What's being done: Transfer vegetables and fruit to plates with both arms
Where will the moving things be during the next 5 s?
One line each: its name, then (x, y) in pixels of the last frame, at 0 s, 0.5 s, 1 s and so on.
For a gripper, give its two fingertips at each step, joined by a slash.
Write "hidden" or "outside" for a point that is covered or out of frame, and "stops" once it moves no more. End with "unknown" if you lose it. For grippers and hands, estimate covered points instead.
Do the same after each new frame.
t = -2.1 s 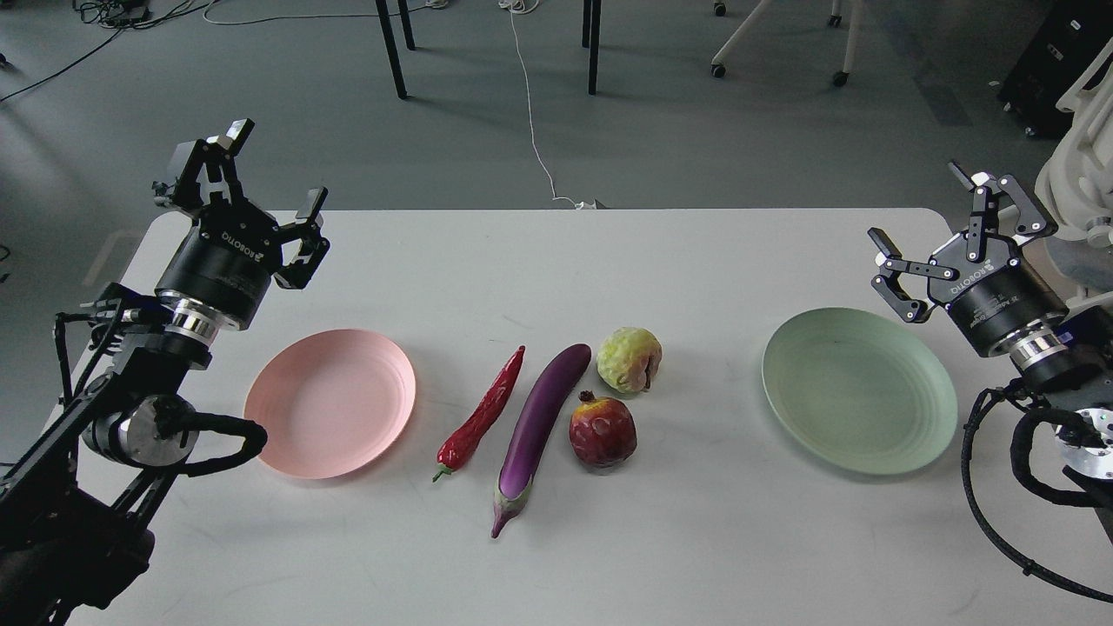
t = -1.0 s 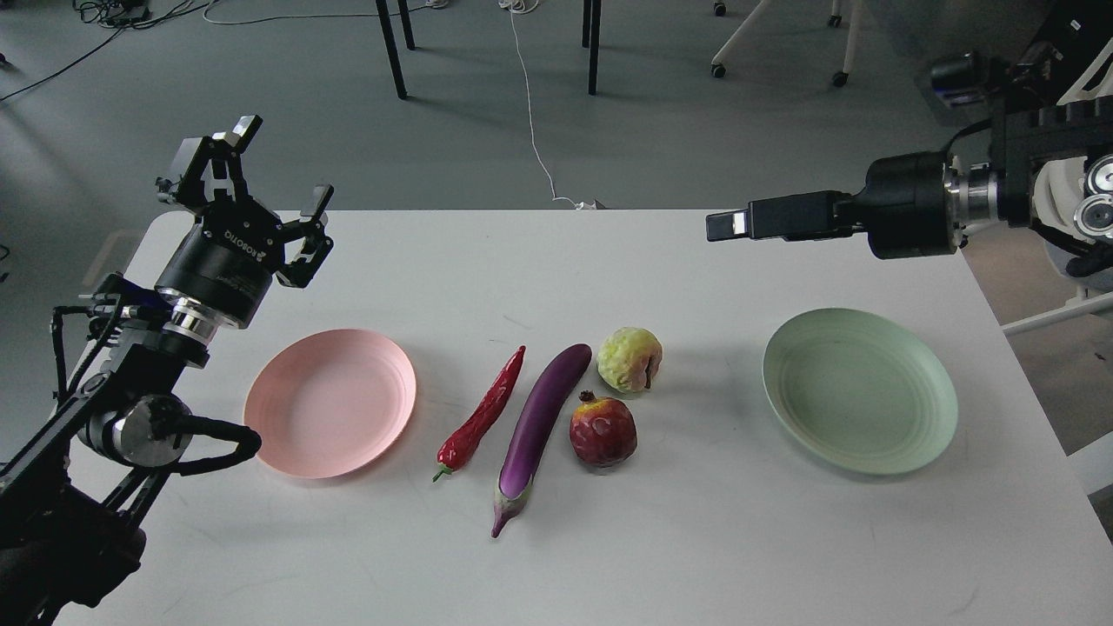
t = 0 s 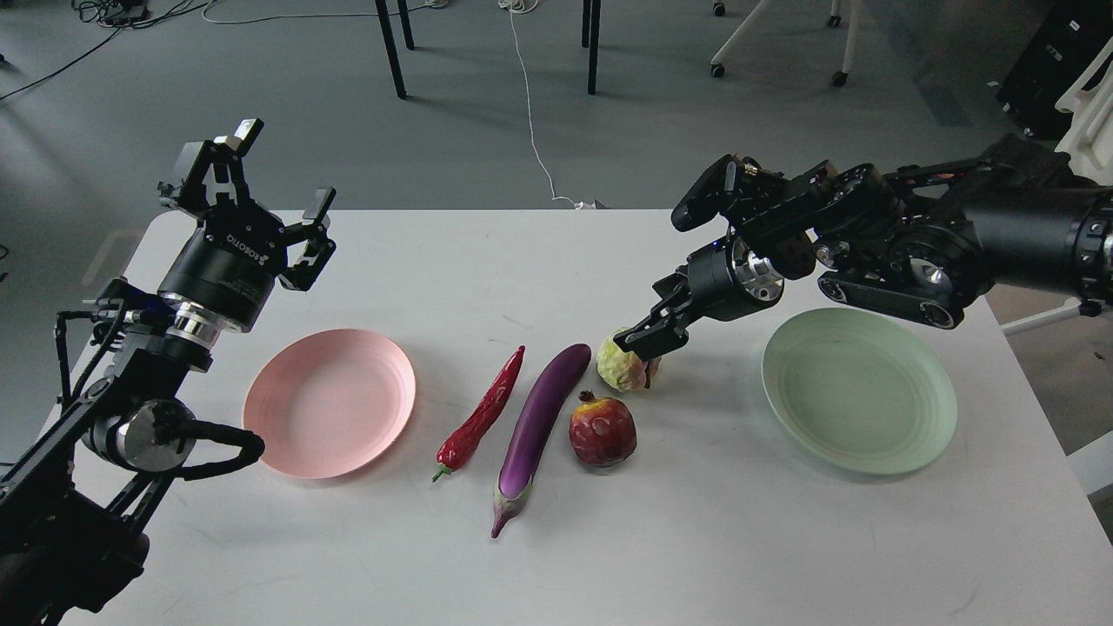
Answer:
yellow-green bumpy fruit: (630, 360) (629, 359) (628, 358) (690, 335) (775, 303) (900, 307) (891, 327) (872, 334) (869, 337) (864, 341) hidden
robot's right gripper: (621, 346)/(657, 299) (612, 358)/(646, 310) (616, 368)/(650, 320) (625, 373)/(646, 343) (677, 334)/(696, 311) (902, 322)/(925, 294) (905, 354)/(927, 327) (870, 362)/(908, 312) (750, 284)/(791, 237) (634, 393)/(664, 337) (588, 427)/(615, 371)

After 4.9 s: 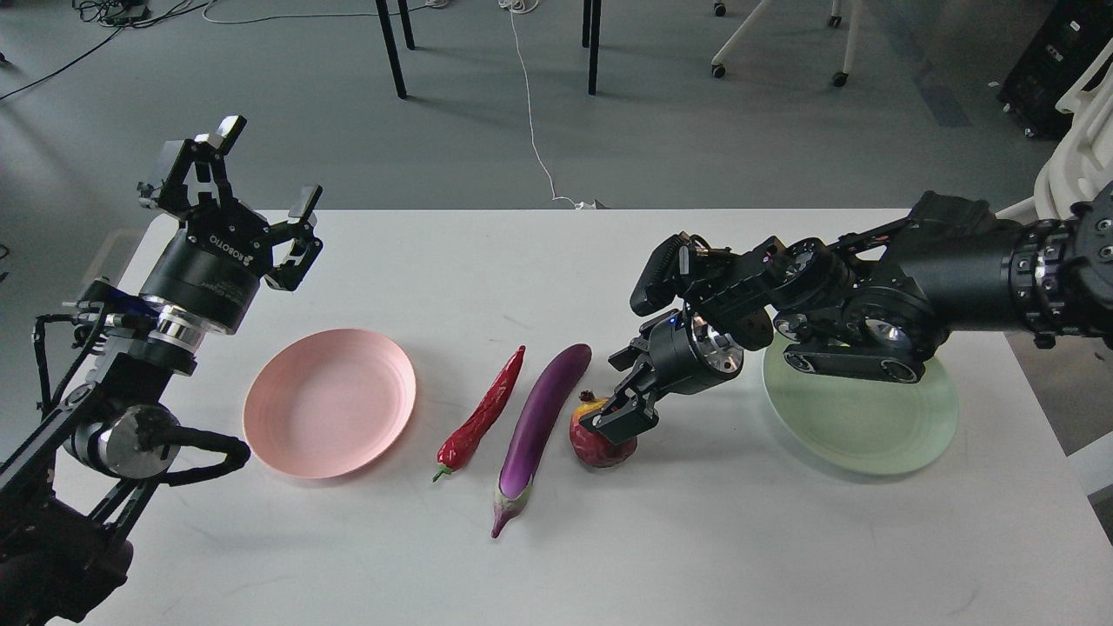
red pomegranate: (602, 431) (602, 432) (605, 431) (775, 370) (867, 380) (866, 404) (885, 431) (865, 411) (872, 423) (867, 419) (864, 414)
robot's left gripper: (245, 122)/(319, 185) (244, 123)/(319, 186) (237, 119)/(312, 183) (231, 116)/(308, 179) (248, 123)/(323, 186) (250, 123)/(325, 186) (261, 100)/(334, 168) (341, 121)/(393, 189) (555, 286)/(517, 282) (617, 377)/(574, 332) (637, 393)/(590, 352)
robot's right gripper: (590, 425)/(618, 369) (579, 443)/(606, 389) (584, 438)/(597, 413) (705, 361)/(721, 336) (864, 402)/(884, 376) (860, 420)/(898, 375) (784, 249)/(820, 270) (878, 117)/(834, 190) (917, 189)/(856, 249) (924, 190)/(863, 251) (935, 191)/(874, 252)

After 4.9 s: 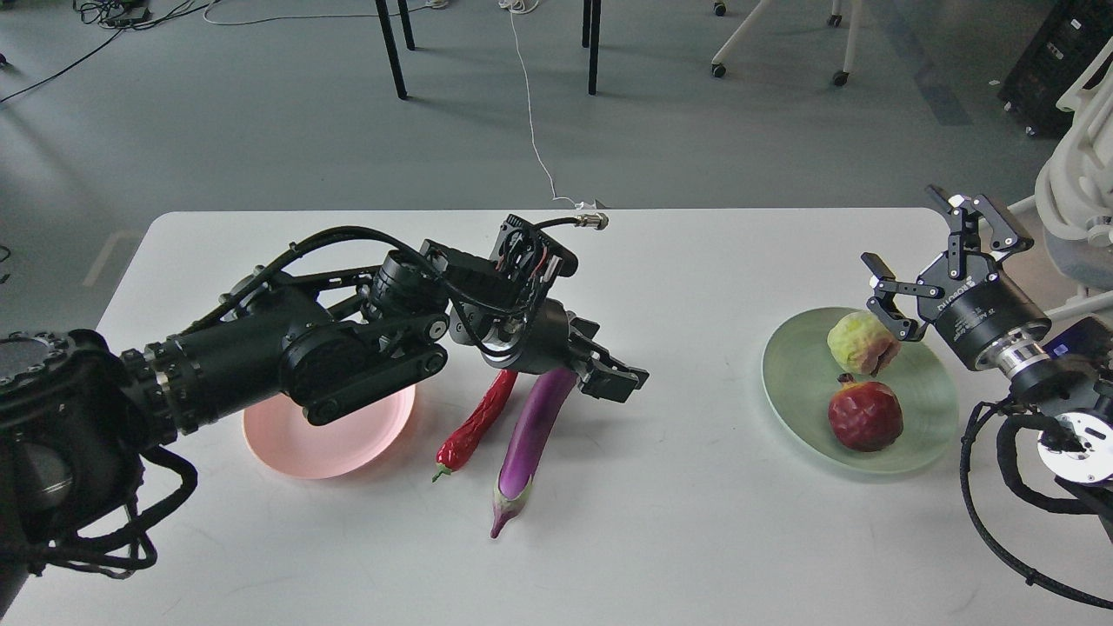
long purple eggplant: (534, 433) (534, 433) (534, 433) (534, 433) (534, 433) (543, 436) (532, 334) (366, 360) (291, 374) (280, 388) (280, 391)
robot's left gripper: (639, 387)/(592, 346) (591, 397)/(539, 364) (568, 420)/(516, 390) (565, 431)/(513, 402) (566, 438)/(519, 414) (554, 425)/(550, 423) (573, 332)/(566, 331) (346, 344)/(338, 344) (299, 359)/(281, 361) (298, 368)/(264, 371) (298, 365)/(244, 370)

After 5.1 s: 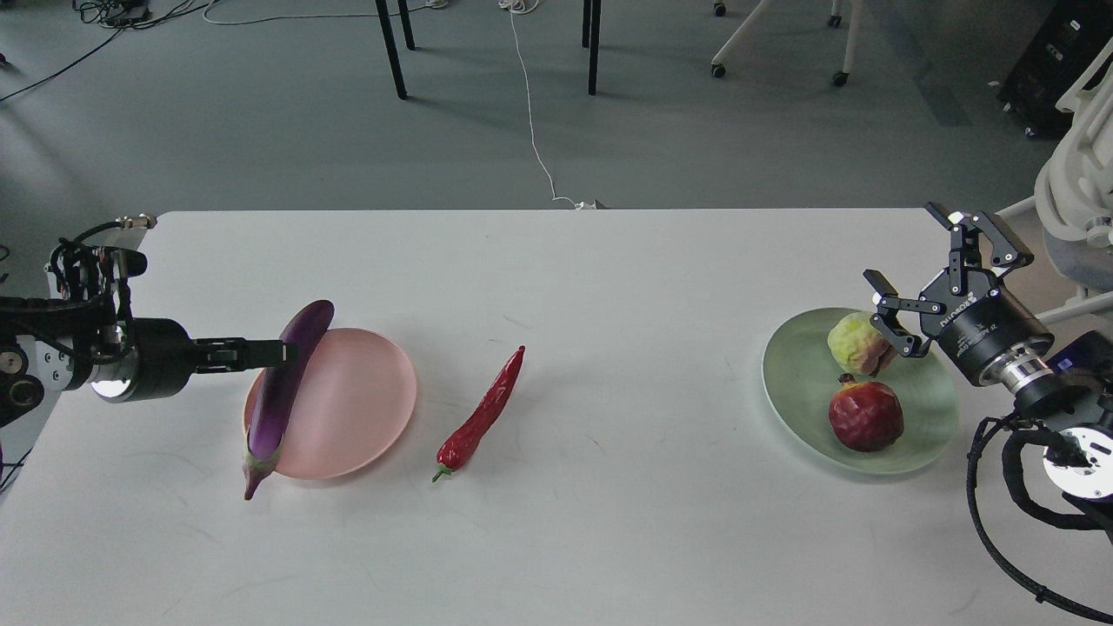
red chili pepper: (483, 416) (483, 416) (483, 416) (483, 416) (483, 416) (480, 413) (452, 344) (390, 384) (365, 401) (353, 412) (353, 412)
robot's left gripper: (289, 350)/(233, 356) (396, 301)/(345, 297) (519, 404)/(475, 362) (498, 419)/(453, 382) (500, 442)/(459, 409) (474, 428)/(470, 425) (480, 370)/(476, 368) (394, 395)/(390, 396) (386, 409)/(344, 415) (394, 374)/(341, 387) (402, 97)/(408, 168)

